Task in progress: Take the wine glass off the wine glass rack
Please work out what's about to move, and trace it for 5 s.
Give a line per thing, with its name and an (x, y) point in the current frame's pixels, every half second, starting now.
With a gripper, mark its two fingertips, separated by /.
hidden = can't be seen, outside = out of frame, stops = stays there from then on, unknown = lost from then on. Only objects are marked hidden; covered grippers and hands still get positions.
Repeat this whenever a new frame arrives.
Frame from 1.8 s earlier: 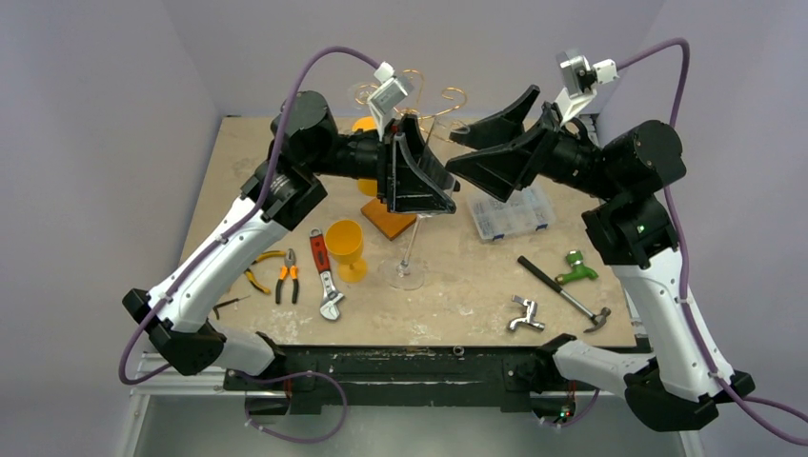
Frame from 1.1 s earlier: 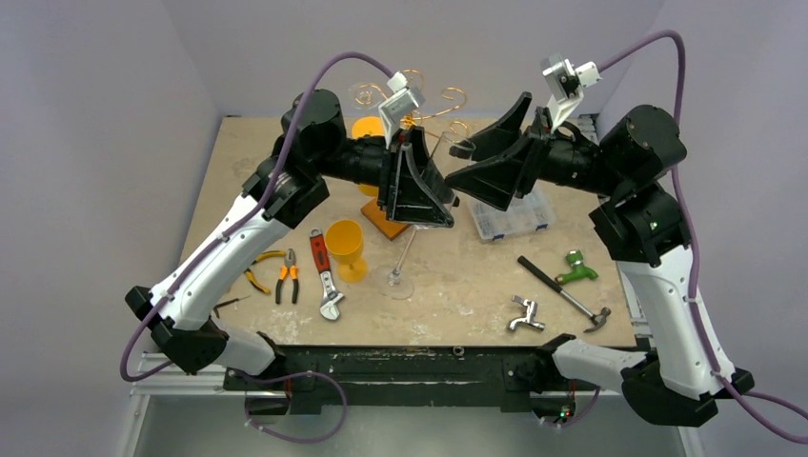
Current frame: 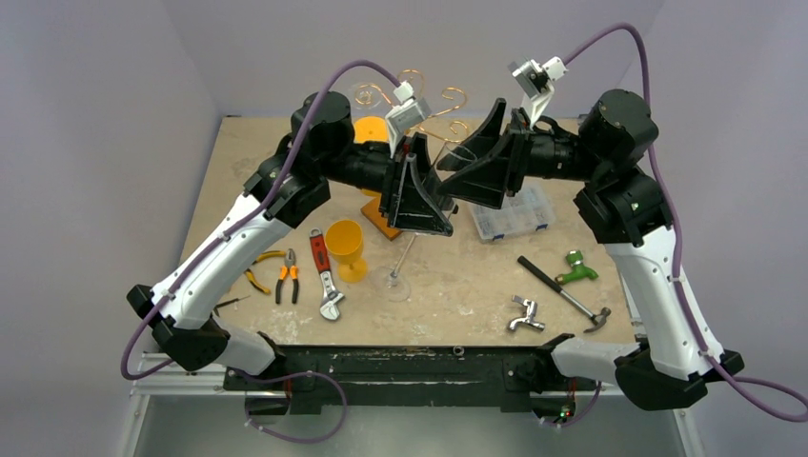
clear wine glass: (427, 217) (427, 220) (432, 225) (438, 230) (445, 235) (452, 232) (458, 230) (461, 224) (460, 223) (460, 223) (457, 218)
robot's left gripper: (458, 210)/(454, 228) (458, 212)/(454, 229) (458, 214)/(453, 232) (458, 204)/(456, 232) (453, 203)/(454, 233) (419, 186)/(427, 226) (343, 156)/(381, 182) (280, 171)/(326, 176) (266, 183)/(313, 185) (260, 189)/(306, 189) (261, 188)/(307, 188)
robot's right gripper: (438, 186)/(437, 163) (436, 185)/(436, 169) (436, 188)/(436, 171) (437, 194)/(438, 178) (443, 199)/(446, 182) (454, 200)/(463, 182) (457, 198)/(471, 185) (455, 196)/(471, 184) (453, 195)/(473, 186) (451, 201)/(472, 194) (450, 200)/(471, 195)

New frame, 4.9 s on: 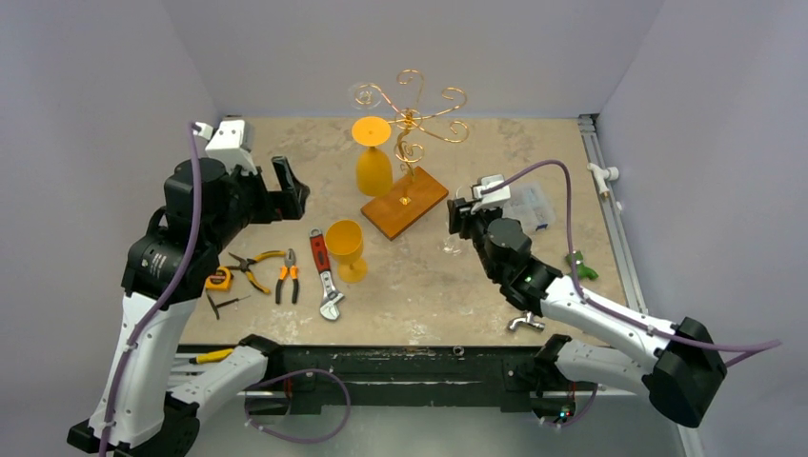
robot's left gripper: (261, 189)/(307, 188) (262, 188)/(308, 188) (264, 187)/(309, 187) (263, 187)/(309, 187) (260, 188)/(307, 188) (258, 189)/(304, 189) (262, 185)/(306, 185) (303, 161)/(321, 160) (327, 145)/(331, 145) (342, 130)/(346, 129) (351, 127)/(354, 126)
robot's right gripper: (451, 200)/(472, 195) (448, 195)/(469, 190) (448, 197)/(469, 192) (446, 198)/(467, 193) (437, 203)/(466, 196) (430, 206)/(465, 195) (450, 195)/(488, 188) (454, 106)/(486, 115) (393, 109)/(413, 124) (381, 115)/(401, 130) (376, 120)/(396, 132)

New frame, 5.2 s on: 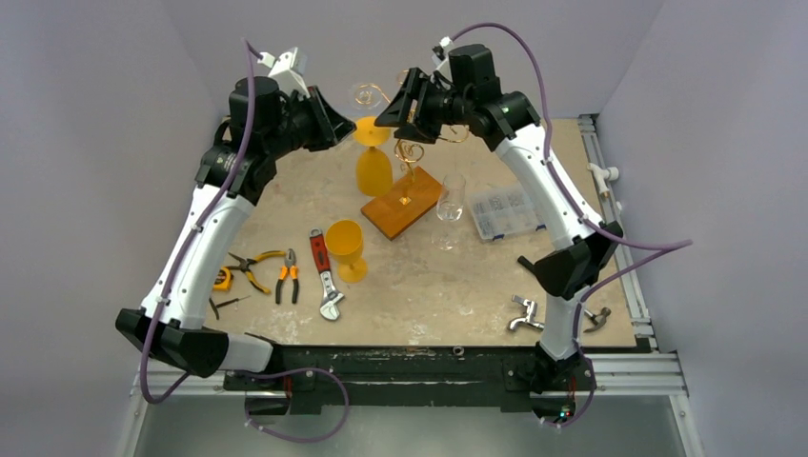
robot's right gripper: (377, 123)/(394, 134) (376, 123)/(388, 131) (373, 120)/(383, 127) (373, 119)/(383, 125) (382, 123)/(392, 130) (381, 122)/(391, 129) (378, 122)/(388, 129) (374, 126)/(382, 131) stops

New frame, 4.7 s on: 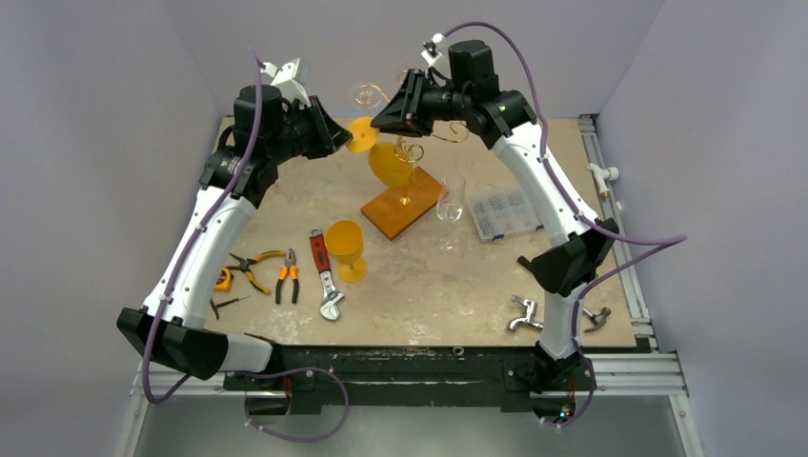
yellow wine glass: (380, 153) (374, 158) (370, 154) (365, 149) (366, 148) (369, 145) (367, 140) (364, 138) stops
robot's left gripper: (348, 135)/(351, 135) (348, 137)/(350, 136) (348, 137)/(350, 137) (348, 137)/(351, 137) (348, 137)/(351, 137) (325, 129)/(360, 124) (312, 130)/(348, 126) (308, 137)/(343, 133) (306, 148)/(340, 143) (295, 153)/(331, 150) (297, 152)/(333, 148)
robot's right gripper: (372, 124)/(377, 128) (368, 129)/(372, 132) (366, 129)/(371, 133) (363, 128)/(369, 133) (365, 130)/(367, 131) (366, 129)/(367, 130) (368, 124)/(369, 125) (367, 118)/(368, 119) (367, 123)/(368, 124) (365, 122)/(366, 124) (357, 124)/(358, 125)

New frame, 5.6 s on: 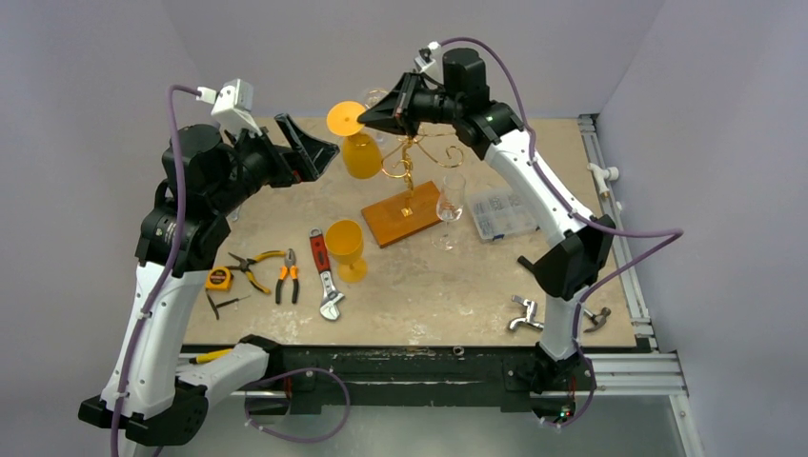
yellow wine glass: (356, 141) (362, 138) (371, 139) (378, 142) (379, 146) (371, 153) (361, 160) (347, 166) (338, 172) (336, 178) (332, 177)
robot's left gripper: (300, 151)/(336, 147) (301, 150)/(337, 146) (301, 150)/(337, 146) (302, 149)/(338, 145) (302, 149)/(338, 145) (302, 148)/(338, 144) (304, 146)/(337, 142) (318, 157)/(343, 156) (320, 165)/(334, 165) (331, 173)/(339, 172) (336, 177)/(337, 177)
robot's right gripper: (360, 119)/(361, 121) (368, 118)/(369, 120) (379, 122)/(380, 123) (384, 124)/(385, 126) (384, 127)/(384, 128) (381, 131)/(382, 132) (372, 139)/(372, 140) (360, 145)/(361, 147) (352, 155)/(352, 156) (349, 162)/(350, 162) (349, 168)/(349, 168)

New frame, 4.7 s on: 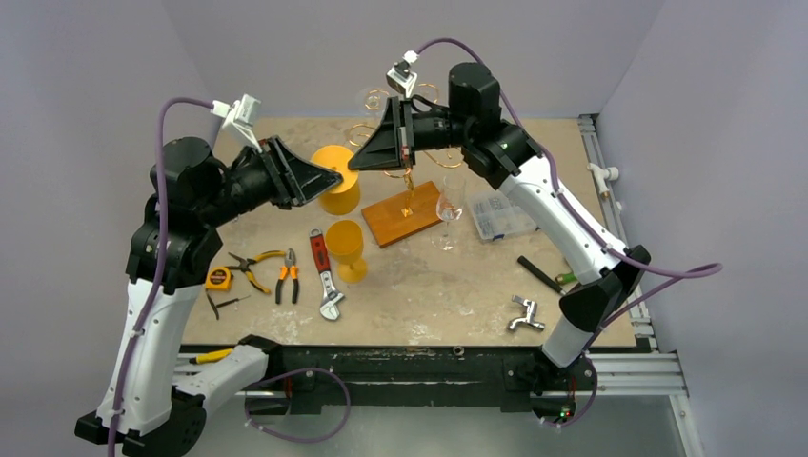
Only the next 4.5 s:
yellow wine glass: (336, 179) (330, 176) (326, 179) (324, 177) (333, 169) (341, 159) (344, 147) (338, 136) stops
robot's left gripper: (334, 175)/(340, 175) (337, 179)/(338, 179) (337, 188)/(338, 188) (338, 198)/(339, 199) (344, 215)/(345, 217) (351, 208)/(352, 210) (356, 195)/(357, 197) (355, 187)/(356, 189) (353, 181)/(365, 206) (345, 178)/(363, 217)
robot's right gripper: (349, 166)/(349, 166) (350, 169)/(350, 170) (347, 169)/(352, 176) (347, 168)/(355, 179) (346, 167)/(355, 180) (345, 171)/(353, 183) (340, 171)/(344, 179) (339, 170)/(340, 172) stops

